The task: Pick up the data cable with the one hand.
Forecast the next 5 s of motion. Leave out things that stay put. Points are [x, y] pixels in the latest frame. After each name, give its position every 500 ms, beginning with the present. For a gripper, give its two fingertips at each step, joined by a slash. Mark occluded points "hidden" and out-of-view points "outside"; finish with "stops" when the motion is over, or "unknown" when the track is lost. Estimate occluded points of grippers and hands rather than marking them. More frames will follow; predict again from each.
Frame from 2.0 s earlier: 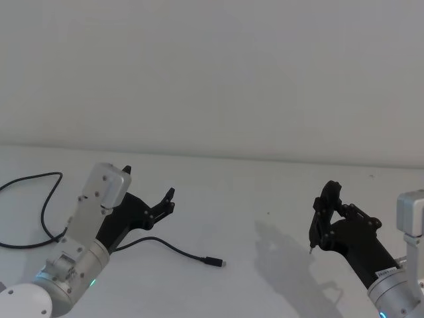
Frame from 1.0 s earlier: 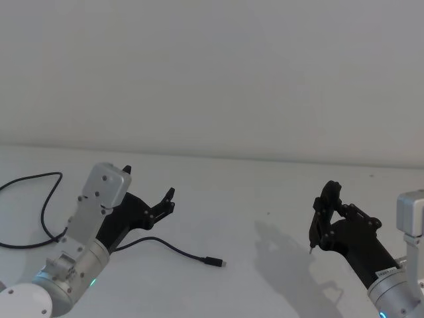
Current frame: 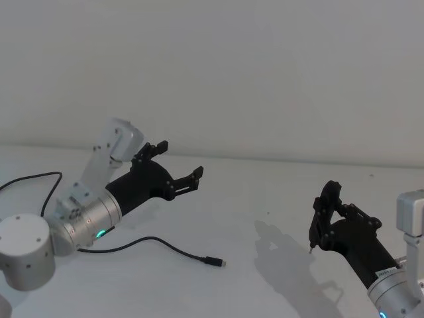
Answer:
left gripper: [166, 144]/[201, 168] [168, 146]/[199, 169] [166, 161]/[197, 184] [163, 178]/[193, 203] [162, 186]/[193, 208] [171, 182]/[203, 203] [168, 188]/[197, 212] [161, 201]/[189, 226] [154, 214]/[182, 240] [147, 217]/[174, 244] [142, 220]/[167, 247]

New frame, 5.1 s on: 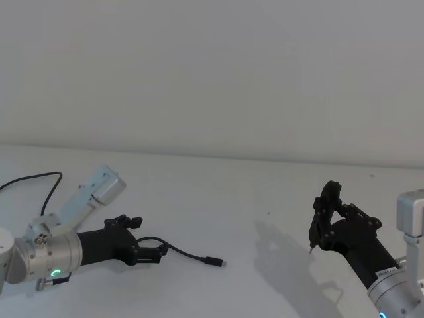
black test probe: [321, 215] [321, 215] [321, 215] [321, 215] [321, 215] [320, 215] [319, 214] [318, 213] [291, 197] [256, 185] [242, 184]
left gripper: [141, 221]/[166, 248] [136, 221]/[163, 248] [134, 224]/[162, 250] [134, 229]/[160, 251] [139, 233]/[154, 247] [142, 236]/[151, 244] [142, 237]/[149, 243] [143, 238]/[147, 242] [143, 238]/[146, 242] [143, 237]/[147, 240] [145, 230]/[149, 234]
right gripper: [329, 184]/[338, 185] [329, 184]/[338, 185] [329, 184]/[338, 185] [329, 184]/[338, 185] [329, 184]/[338, 185] [328, 184]/[337, 185] [327, 183]/[336, 184] [326, 182]/[335, 183] [297, 168]/[307, 169] [260, 156]/[269, 157] [245, 154]/[254, 155]

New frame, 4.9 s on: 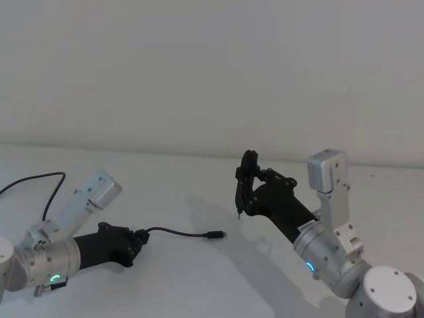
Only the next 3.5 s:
black test probe: [243, 183] [238, 188] [233, 195] stops
right gripper: [246, 154]/[255, 154] [239, 159]/[249, 159] [234, 165]/[243, 165] [232, 167]/[240, 168] stops

